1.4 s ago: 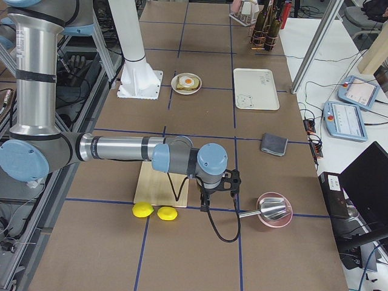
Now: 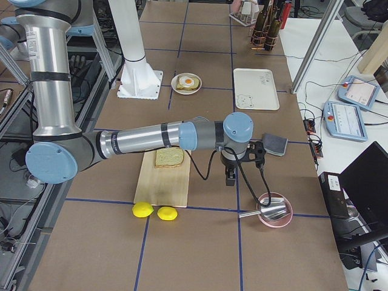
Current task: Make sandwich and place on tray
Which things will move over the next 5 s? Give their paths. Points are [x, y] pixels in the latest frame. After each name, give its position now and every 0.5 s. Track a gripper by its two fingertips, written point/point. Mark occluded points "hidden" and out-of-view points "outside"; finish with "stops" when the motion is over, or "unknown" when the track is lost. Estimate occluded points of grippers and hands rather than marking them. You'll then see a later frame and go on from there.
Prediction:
plain bread slice: [169, 157] [169, 157] [169, 157] [169, 157] [169, 157] [169, 157] [169, 157] [169, 157] [169, 158] [170, 152] [175, 142]
robot's left gripper: [229, 4]/[227, 8] [223, 21]/[223, 25] [215, 37]/[216, 41] [211, 42]/[213, 46] stops
robot's right gripper: [230, 153]/[230, 173] [225, 142]/[226, 161] [215, 136]/[214, 154] [193, 144]/[191, 160] [174, 154]/[174, 171] [170, 158]/[170, 171] [171, 159]/[171, 171] [170, 159]/[170, 171] [169, 163]/[169, 168] [169, 163]/[169, 164] [174, 148]/[174, 150]

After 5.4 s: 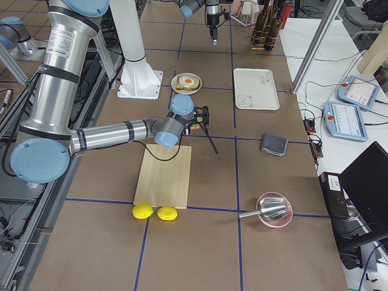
plain bread slice: [187, 123] [187, 107] [187, 92] [187, 79] stops
robot's left gripper: [211, 43]/[213, 46] [211, 43]/[213, 46] [211, 43]/[213, 47] [211, 43]/[213, 47] [211, 44]/[213, 47] [211, 45]/[213, 48] [204, 52]/[206, 56] [195, 62]/[195, 66] [190, 68]/[191, 72] [188, 71]/[188, 73] [185, 73]/[185, 75]
robot's right gripper: [188, 126]/[188, 127] [197, 100]/[197, 101] [190, 84]/[190, 85] [189, 80]/[189, 81] [188, 83]/[188, 84] [191, 74]/[190, 85] [198, 74]/[196, 87] [201, 78]/[199, 90] stops

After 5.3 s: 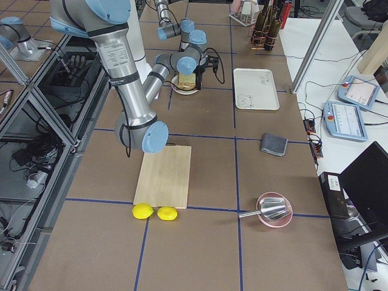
plain bread slice: [187, 80] [187, 80] [188, 81] [191, 79] [201, 73] [219, 63] [234, 68] [250, 73] [257, 77] stops
white round plate: [186, 84] [187, 84] [187, 85] [190, 84] [200, 79] [217, 69] [233, 74] [249, 79] [257, 84] stops
bread slice with fried egg: [187, 83] [188, 84] [188, 85] [191, 83] [201, 78] [219, 68] [234, 73] [249, 78] [256, 82] stops
robot's left gripper: [184, 74]/[184, 76] [183, 75]/[183, 77] [184, 75]/[184, 75] [185, 75]/[185, 75] [193, 70]/[193, 70] [211, 61]/[211, 61] [228, 65]/[229, 65] [239, 73]/[240, 73] [242, 79]/[242, 79] [241, 80]/[242, 80] [235, 69]/[237, 69]
robot's right gripper: [200, 77]/[199, 89] [200, 77]/[199, 89] [201, 78]/[200, 90] [201, 88]/[201, 100] [200, 101]/[202, 113] [204, 113]/[207, 125] [208, 120]/[212, 133] [210, 126]/[215, 140] stops

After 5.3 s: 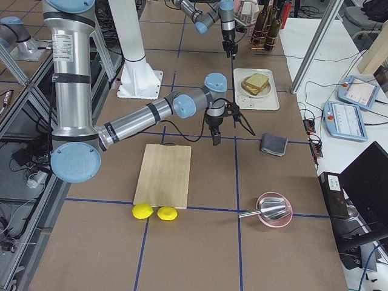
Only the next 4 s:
robot's left gripper: [228, 58]/[232, 60] [224, 33]/[227, 38] [228, 9]/[228, 16] outside outside stops
robot's right gripper: [211, 130]/[215, 144] [210, 146]/[216, 162] [211, 168]/[216, 188] [208, 171]/[213, 192] [209, 172]/[210, 194] [208, 176]/[208, 198] stops

